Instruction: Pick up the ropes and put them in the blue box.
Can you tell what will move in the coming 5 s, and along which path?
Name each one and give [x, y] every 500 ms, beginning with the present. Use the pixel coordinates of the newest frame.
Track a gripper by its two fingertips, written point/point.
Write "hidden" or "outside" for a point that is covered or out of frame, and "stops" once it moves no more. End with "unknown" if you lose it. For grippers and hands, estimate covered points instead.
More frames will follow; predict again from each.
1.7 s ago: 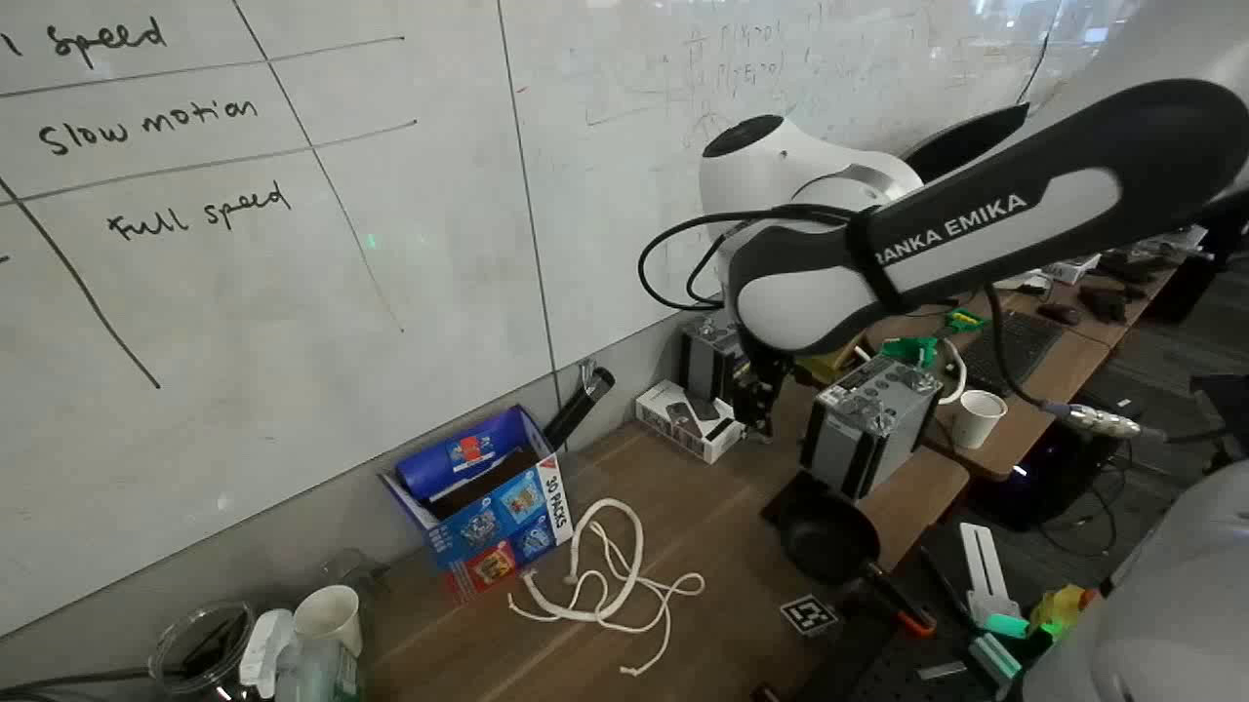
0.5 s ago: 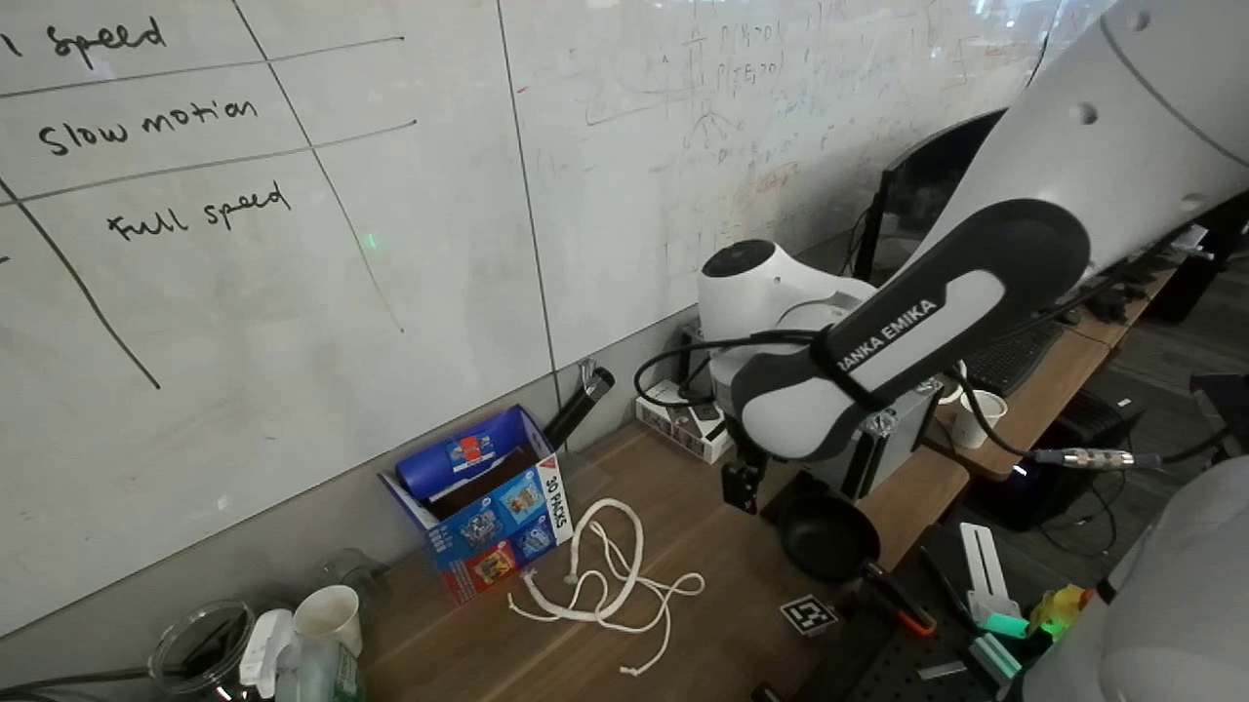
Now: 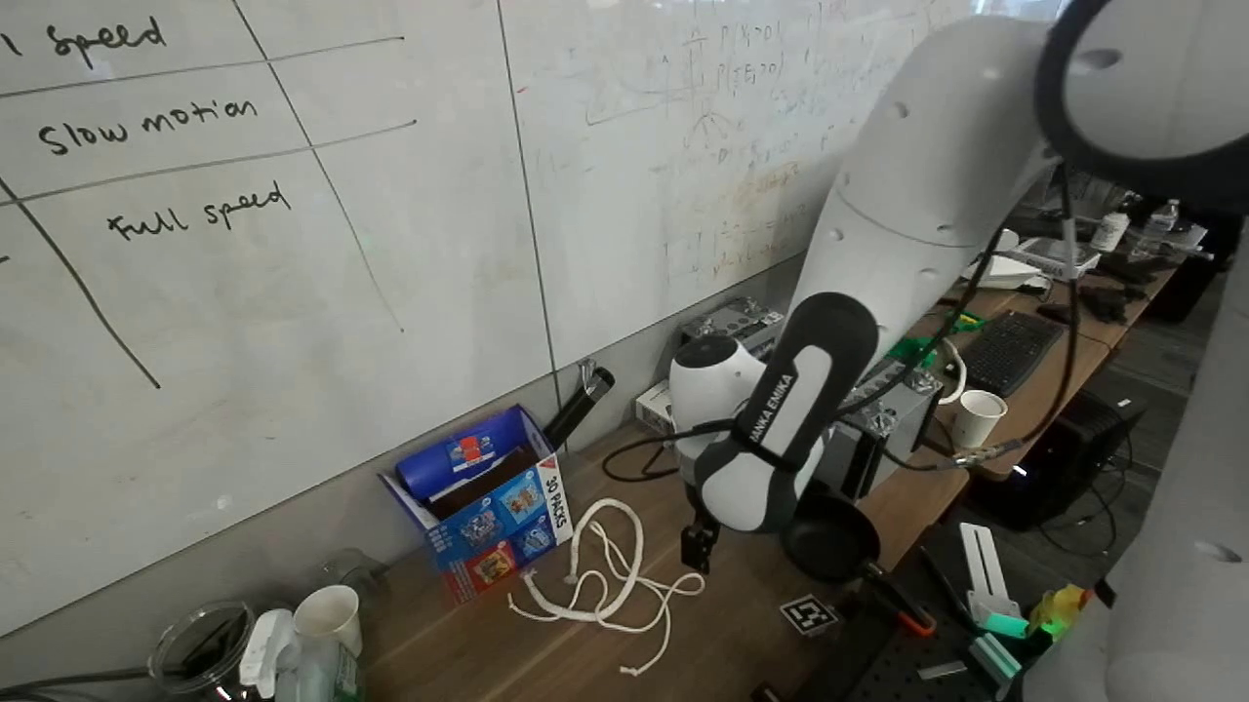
gripper: [729, 521]/[705, 566] [684, 547]/[662, 589] [671, 547]/[651, 584] [670, 556]/[650, 592] [665, 568]/[645, 604] [656, 567]/[637, 605] [654, 565]/[638, 605] [654, 561]/[639, 602] [654, 556]/[639, 597] [652, 561]/[640, 591] [646, 572]/[643, 579]

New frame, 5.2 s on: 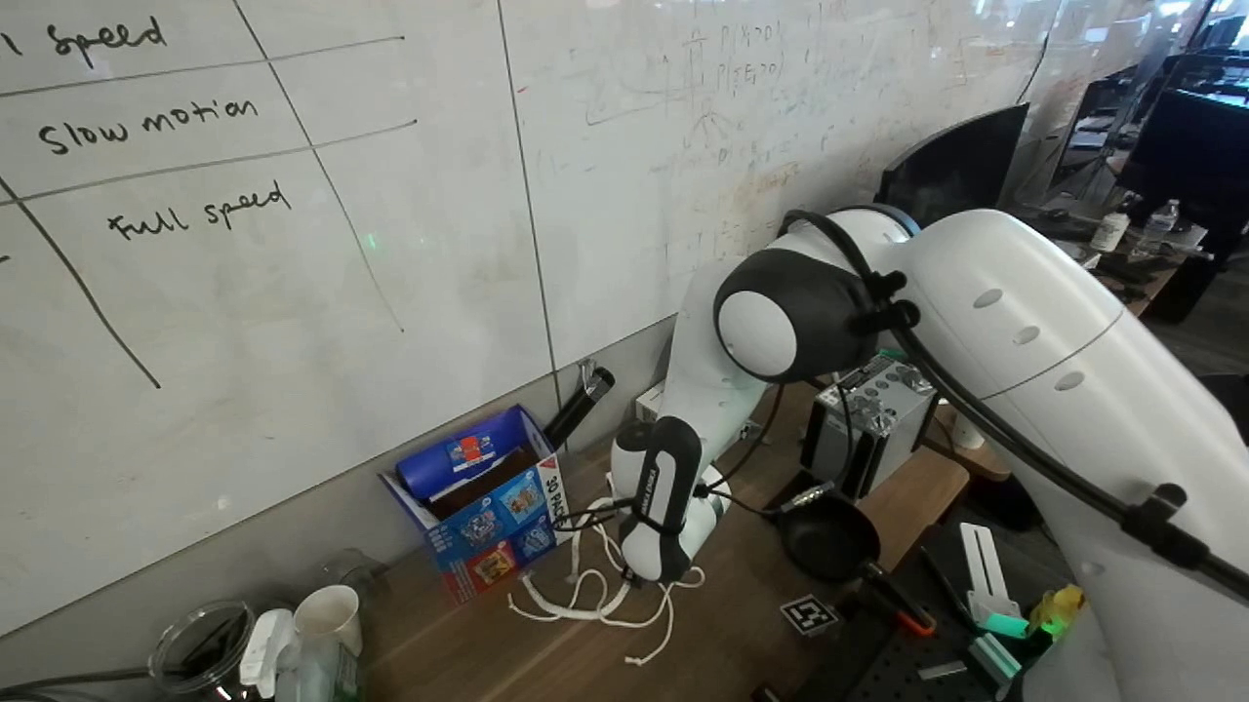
thin white rope: [617, 595] [604, 584] [584, 538] [554, 504] [517, 500] [499, 505] [498, 512] [504, 514] [510, 516] [514, 522] [515, 532]
gripper: [645, 572]/[643, 578] [626, 549]/[623, 555] [588, 475]/[585, 481] [533, 406]/[528, 411] [474, 377]/[468, 382] [424, 360]/[417, 364] [445, 368]/[440, 372] [473, 390]/[468, 394] [482, 389]/[476, 393] [487, 384]/[482, 388] [503, 414]/[499, 418]

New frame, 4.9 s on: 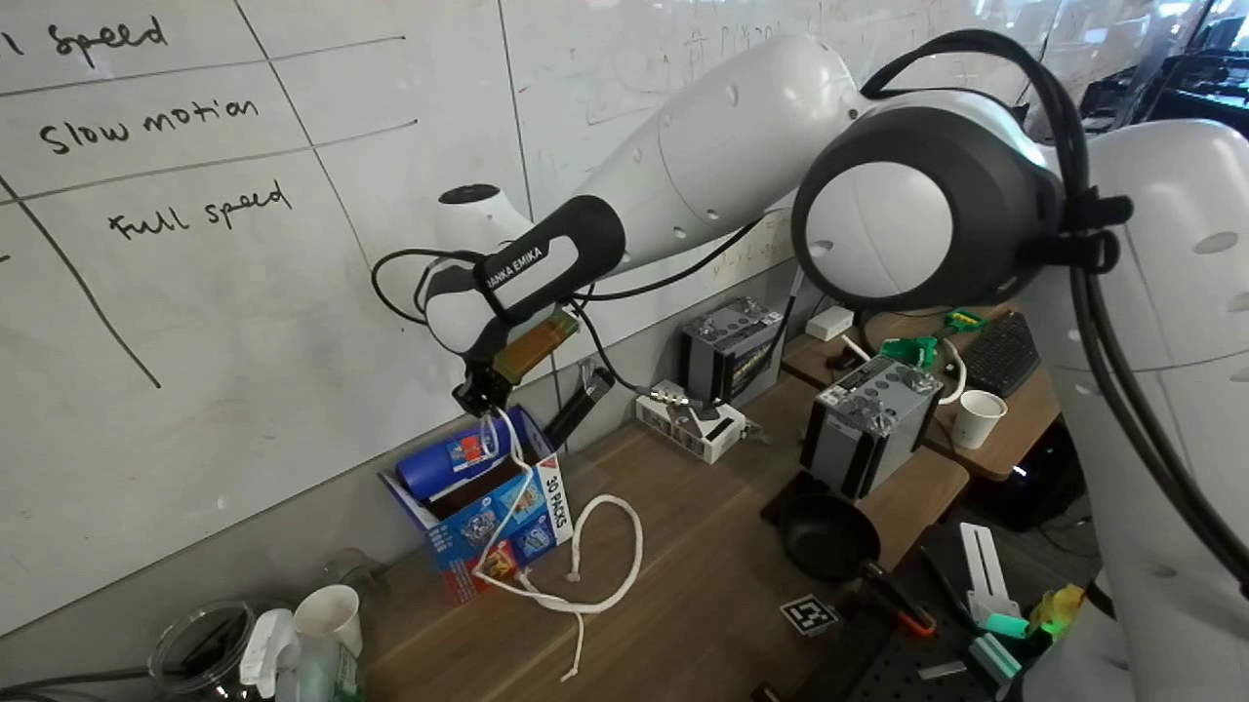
thin white rope: [515, 530] [517, 542] [517, 544] [517, 558] stops
gripper: [501, 410]/[496, 414] [506, 427]/[502, 431] [505, 427]/[500, 432] [515, 414]/[493, 433] [556, 394]/[519, 426] [631, 429]/[597, 465] [656, 503]/[633, 545] [627, 553]/[611, 600] [597, 572]/[580, 618] [581, 579]/[563, 623] [574, 588]/[557, 632]

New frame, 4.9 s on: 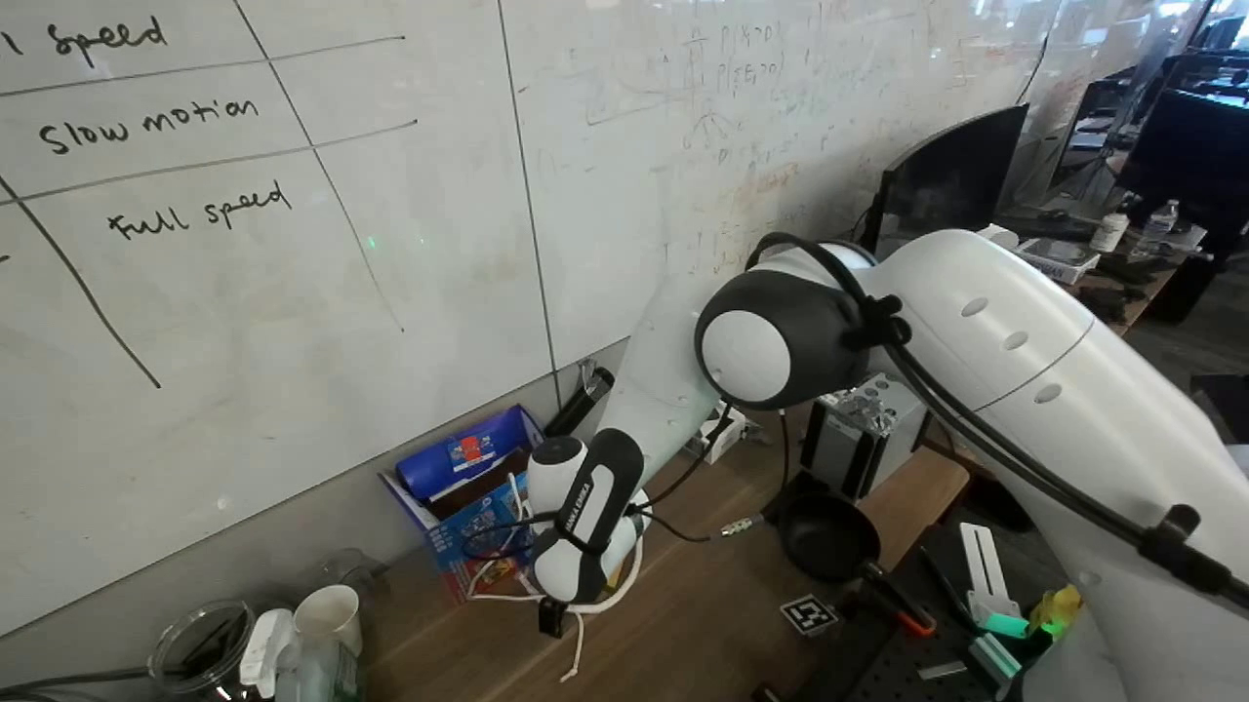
thin white rope: [517, 558] [517, 558] [517, 558] [517, 558] [518, 560] [521, 556] [519, 531] [515, 505] [514, 494] [513, 482] [496, 477]
thick white rope: [591, 556] [591, 556] [591, 556] [591, 556] [590, 557] [593, 551] [590, 524] [581, 498] [572, 490] [563, 482] [559, 523]
gripper: [575, 587]/[558, 631] [569, 590]/[555, 636] [565, 586]/[553, 633] [565, 586]/[555, 628] [559, 602]/[555, 618] [559, 604]/[558, 609] [552, 531]/[551, 536] [529, 450]/[526, 455] [514, 408]/[511, 413] [488, 394]/[485, 399] [468, 376]/[465, 381]

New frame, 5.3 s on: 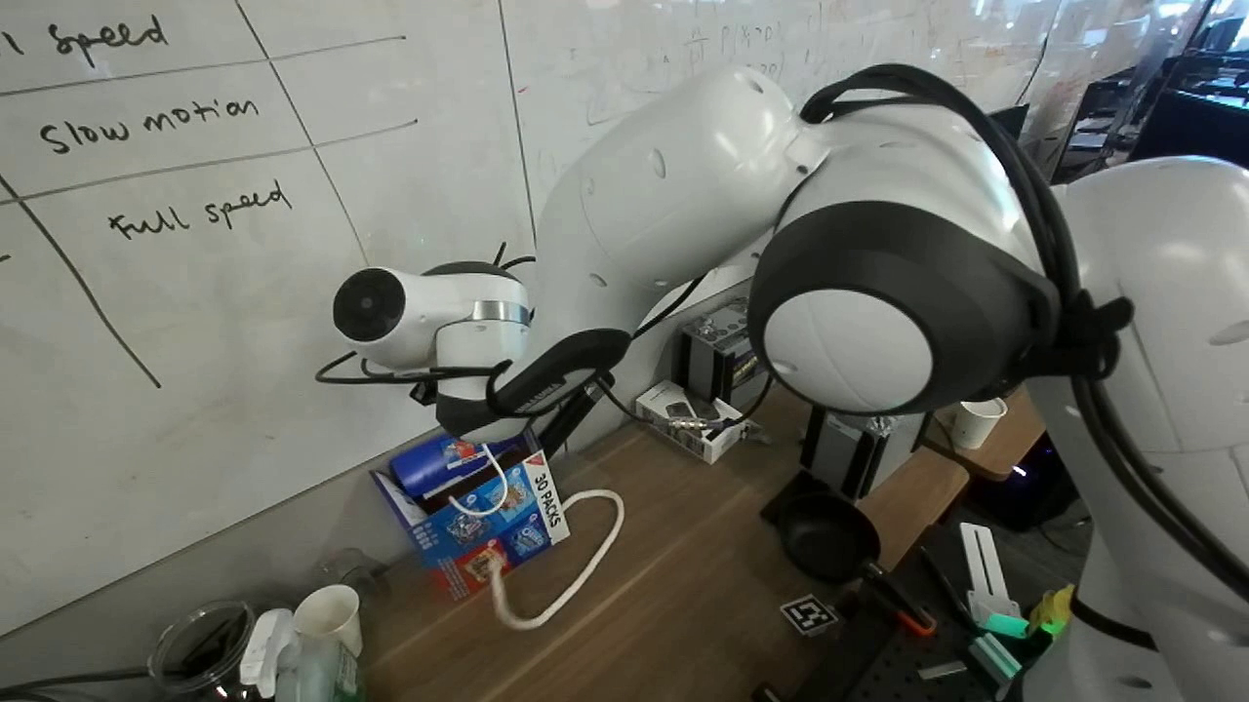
thick white rope: [558, 558] [552, 581] stops
gripper: [462, 370]/[458, 374] [456, 371]/[452, 376] [463, 369]/[459, 373] [471, 369]/[467, 373] [483, 372]/[479, 376] [499, 415]/[495, 418] [510, 449]/[500, 458] [510, 427]/[481, 455] [502, 394]/[462, 427] [532, 353]/[490, 389] [594, 342]/[553, 375]

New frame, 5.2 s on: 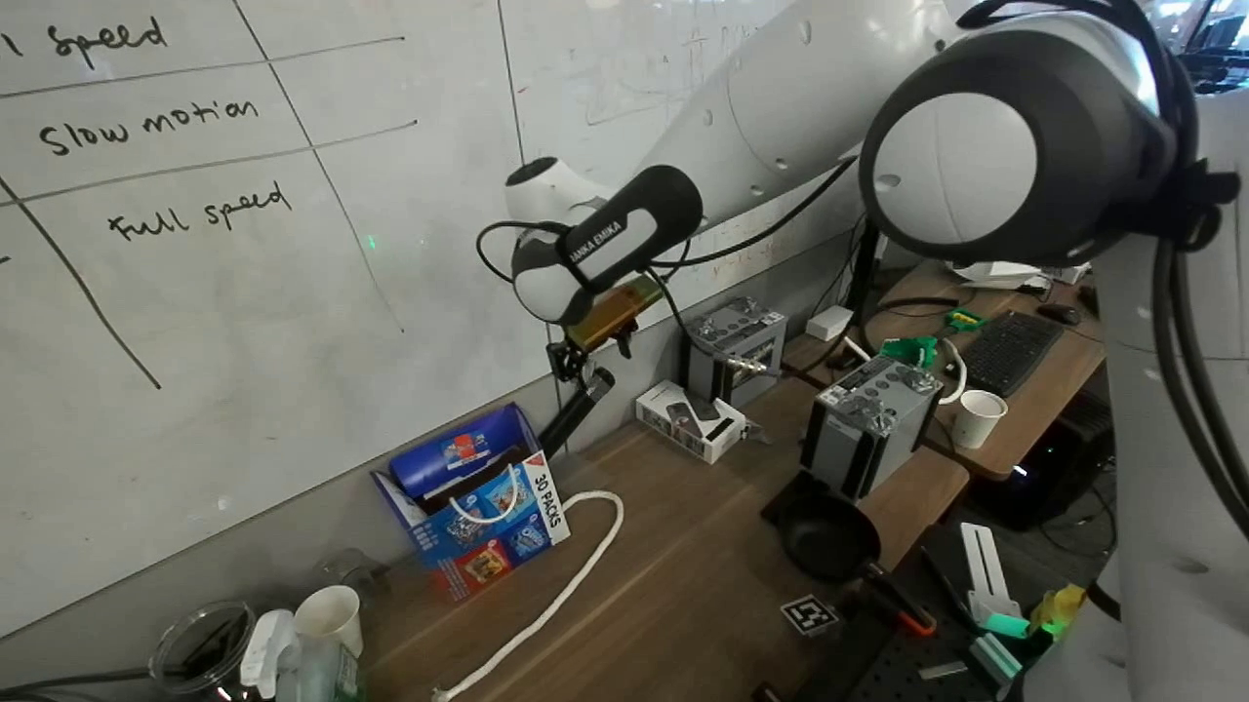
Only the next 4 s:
gripper: [626, 354]/[587, 385] [658, 402]/[621, 428] [650, 450]/[615, 473] [650, 467]/[615, 488] [651, 488]/[617, 508] stops

